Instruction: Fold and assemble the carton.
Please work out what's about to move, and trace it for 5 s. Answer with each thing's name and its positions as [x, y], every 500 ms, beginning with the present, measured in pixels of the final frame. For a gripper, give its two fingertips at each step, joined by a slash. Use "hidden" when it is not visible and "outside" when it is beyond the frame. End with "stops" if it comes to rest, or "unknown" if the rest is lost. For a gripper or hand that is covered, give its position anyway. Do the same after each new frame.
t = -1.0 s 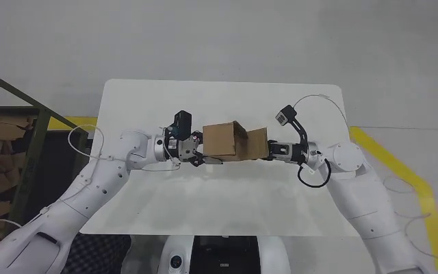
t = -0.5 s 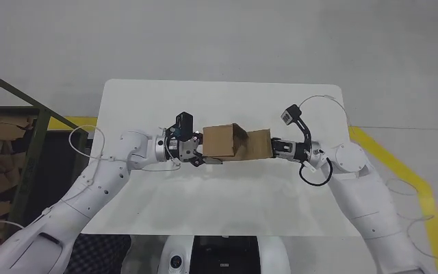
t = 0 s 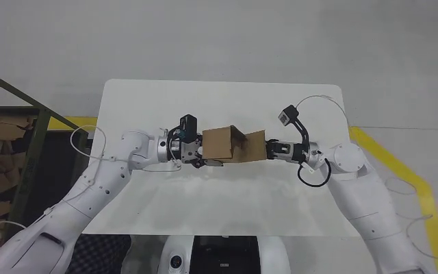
brown cardboard carton: [231, 145] [232, 146] [229, 148] [228, 149] [227, 148] [227, 149] [228, 150] [228, 151] stops
robot's right gripper: [246, 146]/[246, 146] [253, 139]/[253, 139] [254, 143]/[253, 143] [249, 139]/[249, 139] [249, 143]/[249, 145] [245, 147]/[247, 149] [246, 150]/[248, 151] [242, 151]/[245, 152] [241, 149]/[243, 150] [239, 150]/[241, 150] [235, 150]/[239, 150]

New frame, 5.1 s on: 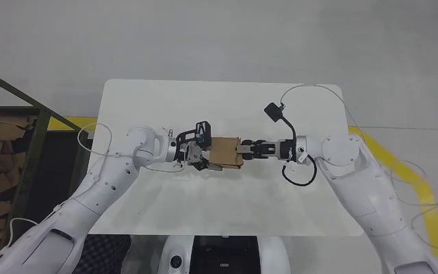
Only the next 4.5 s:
brown cardboard carton: [225, 153] [224, 153] [224, 153] [224, 156] [226, 161] [219, 161] stops
robot's left gripper: [220, 145]/[222, 170] [220, 145]/[221, 169] [220, 147]/[222, 169] [219, 147]/[220, 170] [214, 149]/[217, 174] [208, 138]/[212, 175] [190, 120]/[200, 155] [169, 97]/[188, 118] [145, 91]/[171, 105] [128, 87]/[158, 96]
robot's right gripper: [235, 149]/[240, 149] [240, 154]/[240, 154] [235, 154]/[235, 154] [242, 151]/[243, 151] [244, 154]/[246, 155] [245, 156]/[247, 157] [239, 156]/[241, 158] [271, 121]/[276, 119] [296, 116]/[324, 102] [298, 111]/[333, 93]

